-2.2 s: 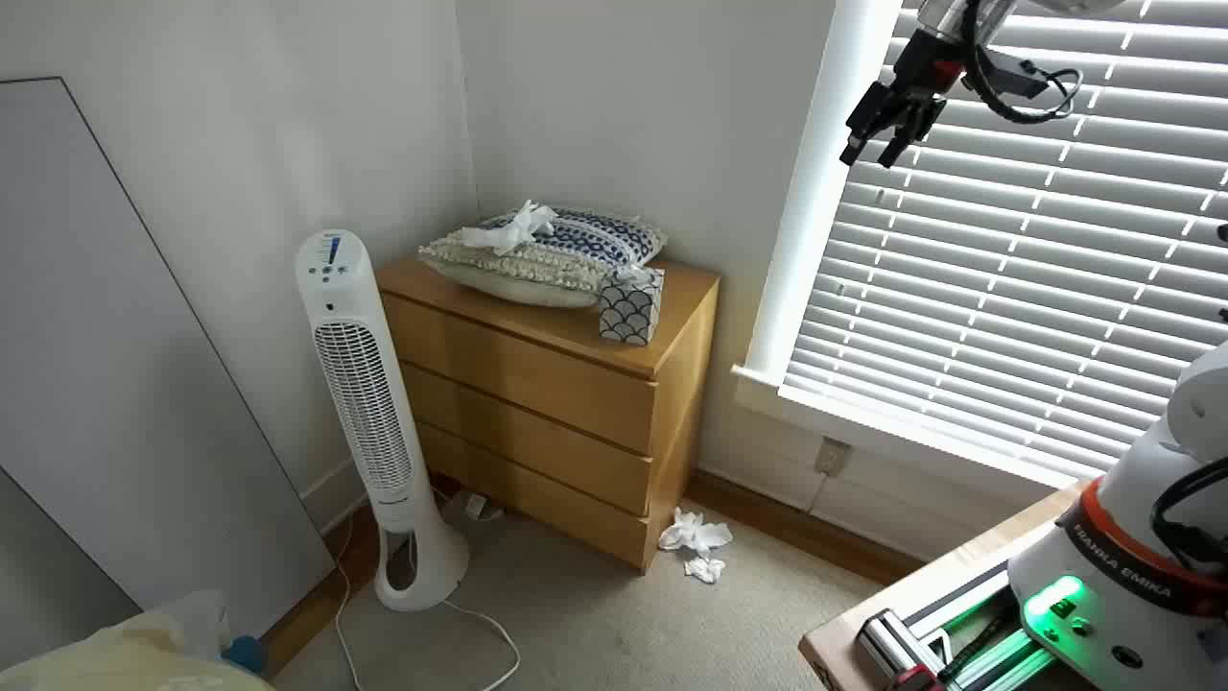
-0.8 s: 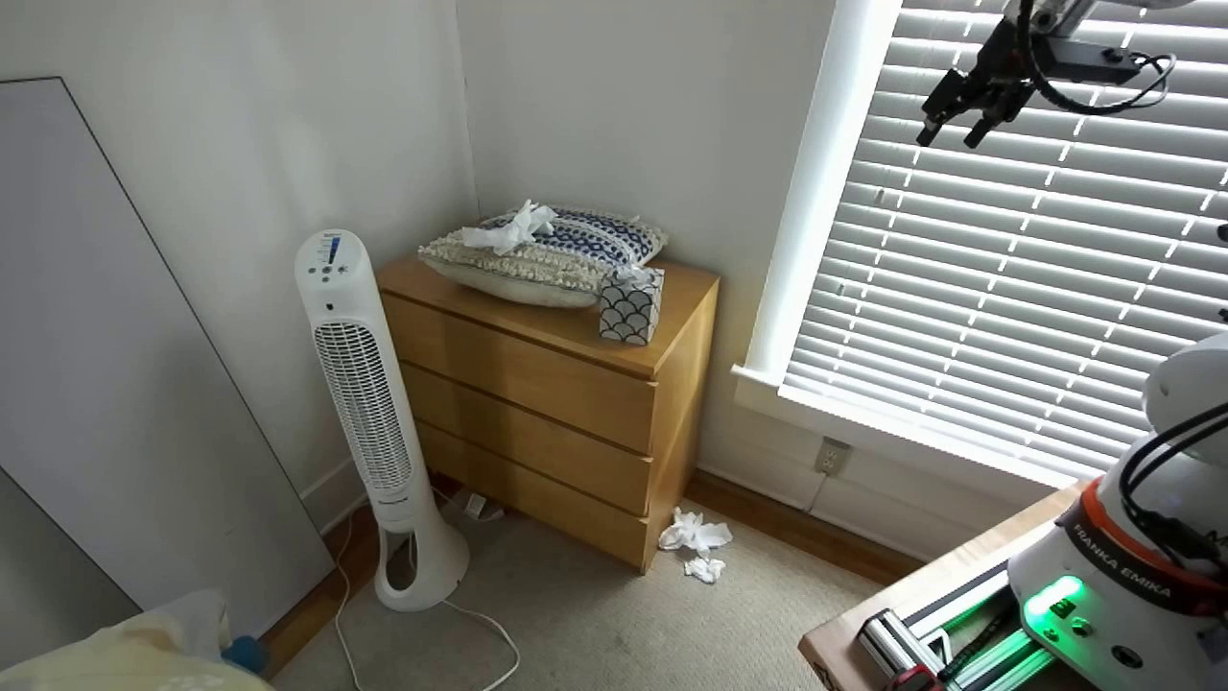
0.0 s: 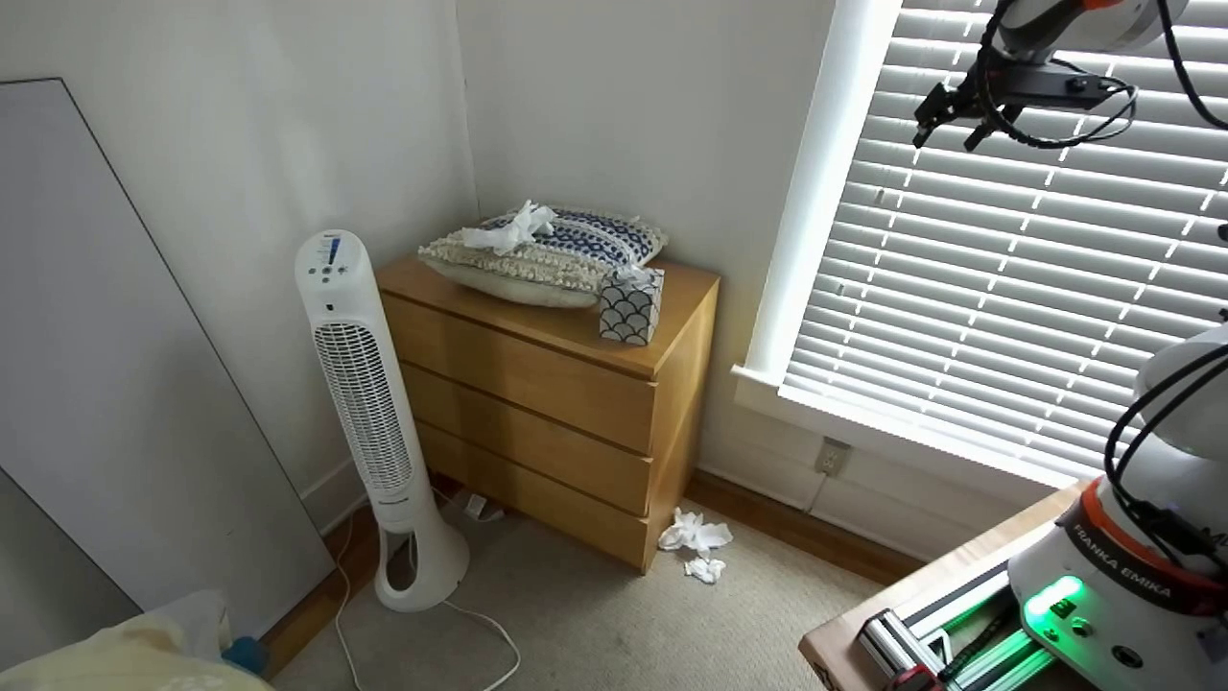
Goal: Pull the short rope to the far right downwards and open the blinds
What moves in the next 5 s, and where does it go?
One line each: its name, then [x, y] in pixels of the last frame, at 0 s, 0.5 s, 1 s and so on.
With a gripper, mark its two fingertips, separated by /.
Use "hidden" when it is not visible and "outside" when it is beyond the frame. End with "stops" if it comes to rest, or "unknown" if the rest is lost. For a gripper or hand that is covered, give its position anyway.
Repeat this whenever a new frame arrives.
gripper: [966, 148]/[919, 146] [957, 163]/[912, 165] [921, 182]/[881, 187] [914, 184]/[875, 190] [907, 189]/[870, 195] [884, 192]/[865, 196] [883, 193]/[863, 196] [877, 195]/[864, 197] [874, 199]/[873, 199] [882, 201]/[881, 201] [893, 201]/[874, 205]

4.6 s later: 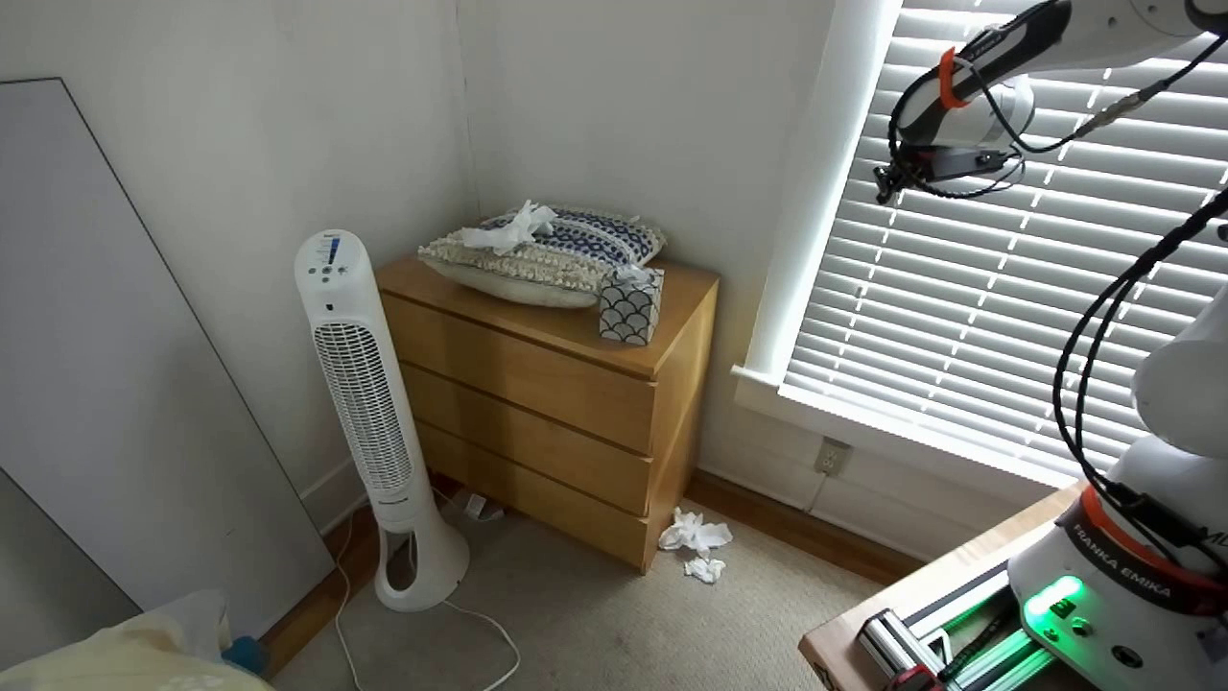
short blind cord with tassel: [911, 100] [911, 100] [911, 100] [911, 100] [913, 100] [917, 107] [918, 119] [918, 131] [910, 147] [904, 158] [895, 158]
gripper: [884, 201]/[880, 202] [894, 201]/[873, 205] [886, 198]/[873, 201] [881, 197]/[868, 199] [879, 198]/[873, 199] [894, 207]/[888, 208] [901, 235]/[895, 235] [899, 259]/[893, 260] [883, 291]/[877, 292] [869, 312]/[863, 313] [865, 327]/[858, 328]

